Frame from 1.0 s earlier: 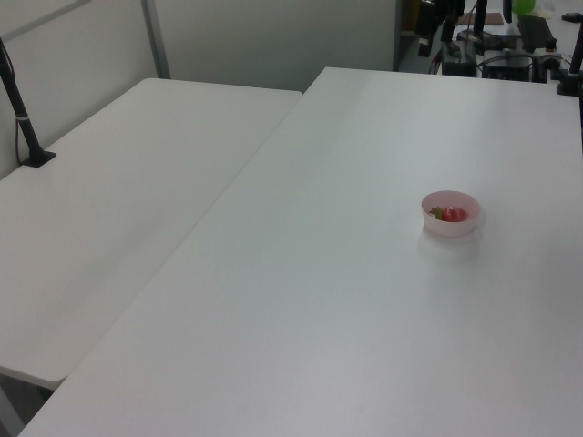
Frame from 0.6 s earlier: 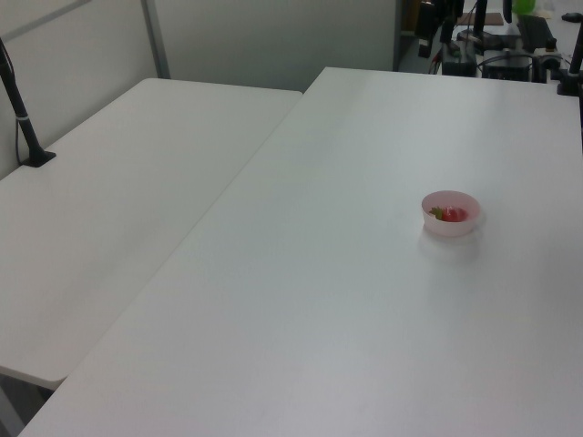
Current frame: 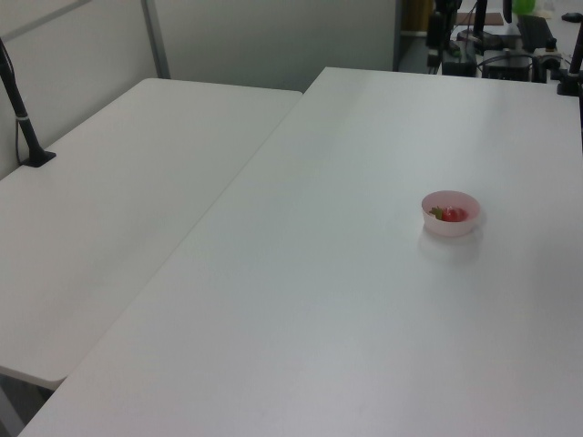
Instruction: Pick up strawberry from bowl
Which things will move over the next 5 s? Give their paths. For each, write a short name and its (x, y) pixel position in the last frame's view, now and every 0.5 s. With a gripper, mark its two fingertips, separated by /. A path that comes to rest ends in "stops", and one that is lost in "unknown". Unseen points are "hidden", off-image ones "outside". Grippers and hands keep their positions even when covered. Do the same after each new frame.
red strawberry: (451, 215) (451, 215) (451, 215) (451, 215) (451, 215) (452, 215) (448, 215) (443, 208) (444, 176) (453, 141) (464, 138)
gripper: (442, 52)/(433, 68) (453, 110)/(458, 129) (455, 168)/(460, 182) (444, 204)/(446, 220) (446, 198)/(449, 214) (453, 204)/(457, 221) (455, 212)/(457, 223) (451, 206)/(453, 216) (450, 175)/(452, 186) (457, 137)/(457, 146) (473, 133)/(472, 141)

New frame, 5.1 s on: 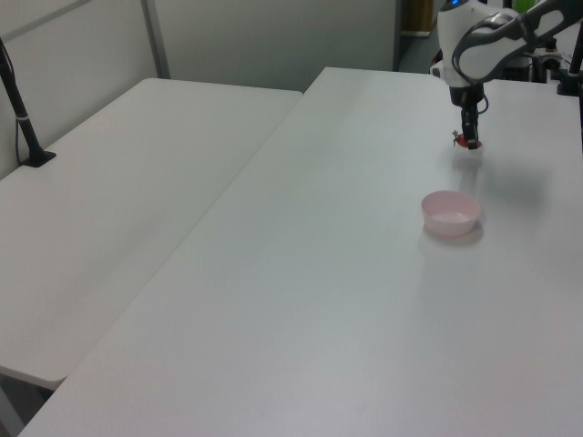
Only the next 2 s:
gripper: (475, 139)/(474, 148) (472, 145)/(471, 156) (464, 108)/(459, 128) (447, 66)/(429, 83) (447, 46)/(423, 57)

